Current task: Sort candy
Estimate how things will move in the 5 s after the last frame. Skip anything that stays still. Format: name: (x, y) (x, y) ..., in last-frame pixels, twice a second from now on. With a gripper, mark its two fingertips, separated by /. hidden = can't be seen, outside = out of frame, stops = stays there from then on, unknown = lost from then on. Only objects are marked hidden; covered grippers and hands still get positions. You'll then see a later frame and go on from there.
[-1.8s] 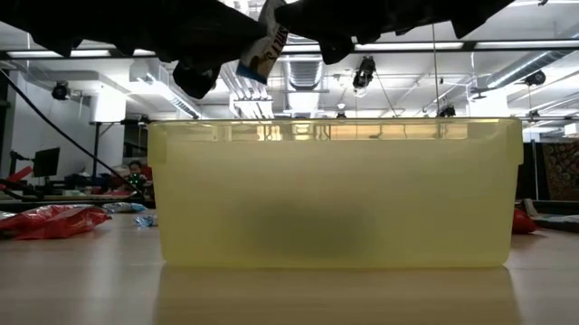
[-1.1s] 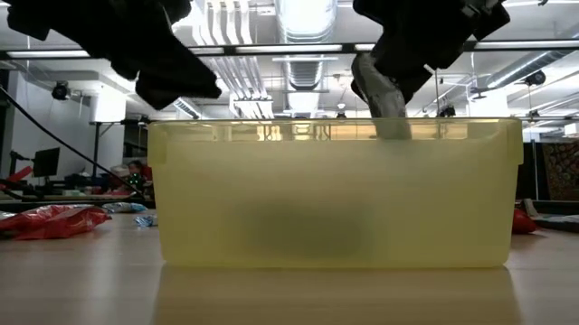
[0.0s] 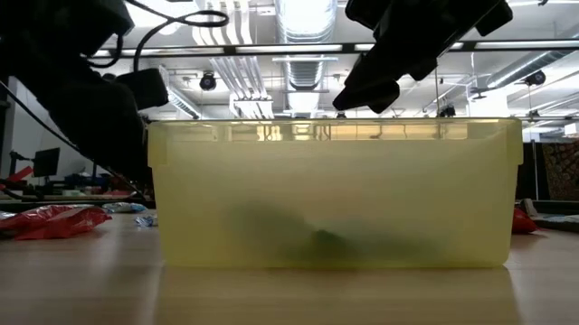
white and blue candy bar: (371, 246) (371, 246) (371, 246) (371, 246) (371, 245) (374, 244) (377, 243) (385, 244) stops
blue and silver candy bar: (156, 220) (156, 220) (157, 220) (161, 218) hidden hidden hidden (262, 231) stops
robot's left gripper: (167, 190)/(167, 189) (167, 198)/(169, 196) (167, 226)/(170, 230) (166, 223)/(166, 224) (189, 133)/(188, 129) (260, 88)/(257, 81) (280, 146)/(277, 141) (266, 149)/(257, 139) (230, 71)/(221, 60) (213, 55)/(208, 43) (214, 53)/(213, 42)
robot's right gripper: (352, 87)/(341, 103) (342, 81)/(332, 97) (340, 83)/(331, 98) (336, 78)/(327, 93) (339, 79)/(330, 94) (378, 58)/(372, 77) (372, 73)/(371, 88) (365, 100)/(369, 110) (405, 161)/(412, 161) (420, 201)/(427, 198) (420, 202)/(421, 202)

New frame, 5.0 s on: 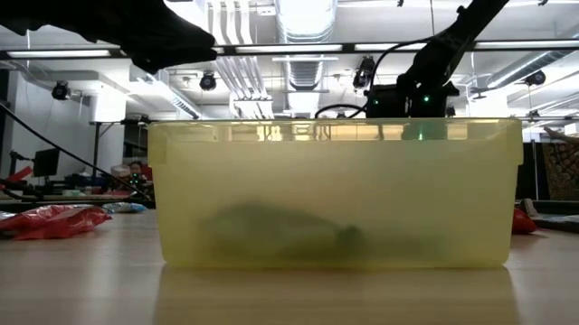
robot's left gripper: (214, 53)/(213, 42) (213, 55)/(214, 44) (213, 56)/(213, 45) (213, 57)/(213, 47) (213, 57)/(213, 47) (213, 57)/(214, 46) (219, 54)/(224, 46) (198, 95)/(206, 93) (166, 135)/(176, 137) (137, 181)/(147, 186) (93, 192)/(102, 203)
robot's right gripper: (420, 202)/(421, 202) (402, 158)/(403, 158) (378, 124)/(378, 124) (417, 191)/(412, 188) (421, 205)/(418, 204) (414, 178)/(414, 178) (352, 141)/(352, 141) (323, 164)/(323, 164) (323, 165)/(325, 162) (336, 140)/(338, 141) (332, 132)/(334, 134)

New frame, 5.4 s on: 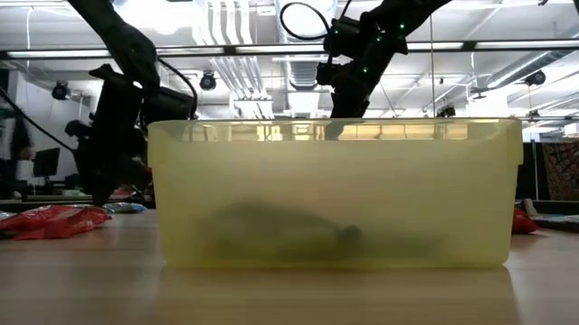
white and blue candy bar: hidden hidden (90, 208) hidden hidden (276, 66) (278, 63) (304, 69) (338, 79) (359, 70) (405, 181)
robot's left gripper: (86, 193)/(95, 204) (74, 205)/(83, 214) (86, 205)/(87, 206) (175, 141)/(175, 141) (250, 62)/(250, 62) (277, 65)/(277, 65) (279, 64)/(279, 61) (274, 67)/(275, 61) (249, 77)/(251, 68) (241, 92)/(243, 81) (241, 92)/(244, 81)
robot's right gripper: (331, 132)/(332, 134) (333, 134)/(334, 136) (330, 128)/(330, 132) (330, 114)/(328, 120) (290, 70)/(286, 79) (290, 49)/(283, 61) (288, 50)/(286, 52) (298, 53)/(298, 54) (343, 68)/(343, 69) (373, 54)/(372, 55) (385, 40)/(368, 60)

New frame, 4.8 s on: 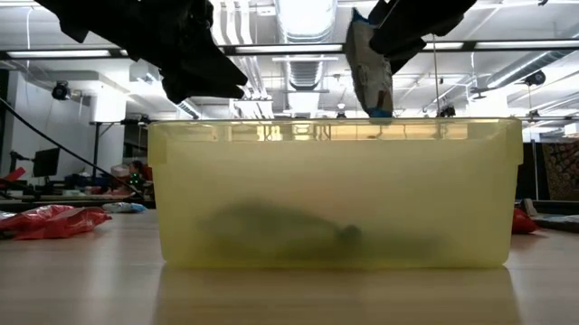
white and blue candy bar: (370, 65) (409, 208) (412, 231) stops
white and blue candy bar: (125, 208) (125, 208) (125, 208) (125, 208) (125, 208) (125, 208) (125, 208) (125, 208) (168, 161) (215, 112) (261, 62)
robot's left gripper: (240, 92)/(244, 81) (240, 92)/(244, 81) (240, 100)/(246, 90) (236, 117)/(241, 112) (199, 157)/(204, 155) (161, 168)/(167, 171) (140, 183)/(142, 188) (126, 209)/(127, 215) (145, 195)/(145, 195) (222, 101)/(222, 101) (260, 52)/(260, 52)
robot's right gripper: (380, 47)/(371, 56) (385, 39)/(364, 59) (387, 29)/(367, 42) (380, 74)/(367, 84) (348, 86)/(343, 91) (347, 89)/(342, 95) (349, 92)/(344, 98) (351, 95)/(346, 102) (350, 95)/(346, 102) (343, 85)/(339, 92) (336, 41)/(329, 53)

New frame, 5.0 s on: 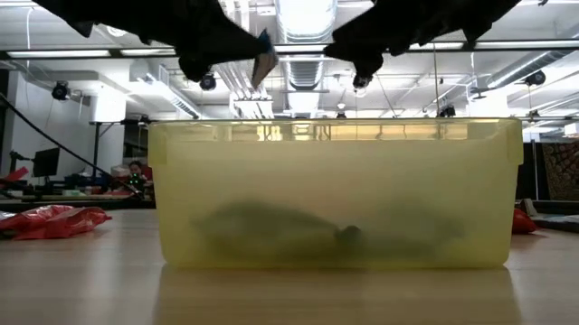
white and blue candy bar: (264, 59) (292, 31) (303, 21) (305, 21) (322, 27) hidden hidden hidden hidden hidden hidden
robot's left gripper: (262, 49)/(262, 49) (287, 9)/(287, 8) outside outside (302, 8)/outside (253, 67)/(253, 52) (182, 144)/(185, 135) (87, 195)/(96, 189) (34, 202)/(43, 202) (32, 225)/(36, 226) (50, 207)/(50, 207)
robot's right gripper: (337, 38)/(329, 51) outside/(342, 19) outside/(329, 19) (307, 21)/(303, 31) (311, 25)/(310, 26) (363, 64)/(359, 67) (381, 87)/(360, 104) (366, 81)/(348, 92) (358, 87)/(343, 96) stops

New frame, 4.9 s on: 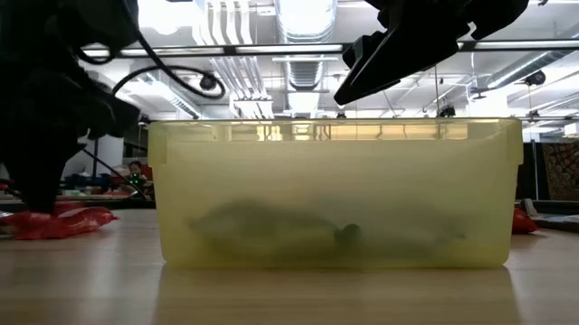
red candy packet: (38, 218) (74, 163) (238, 95) (276, 132) hidden hidden hidden hidden hidden hidden hidden
red candy packet: (516, 221) (516, 221) (516, 221) (516, 221) (516, 221) (516, 221) (515, 221) (492, 204) (391, 131) (320, 124) hidden
robot's left gripper: (41, 217)/(41, 217) (76, 171)/(76, 171) (236, 96)/(236, 96) (274, 132)/(274, 132) (276, 143)/(275, 146) (264, 138)/(262, 142) (250, 106)/(248, 107) (232, 83)/(228, 80) (203, 55)/(198, 52) (175, 73)/(174, 68) (175, 82)/(173, 78)
robot's right gripper: (359, 89)/(344, 98) (359, 89)/(344, 98) (363, 93)/(349, 102) (404, 72)/(388, 86) (410, 63)/(395, 80) (452, 108)/(450, 124) (476, 181)/(482, 183) (485, 212)/(485, 211) (393, 127)/(393, 127) (314, 117)/(315, 117) (313, 117)/(319, 119)

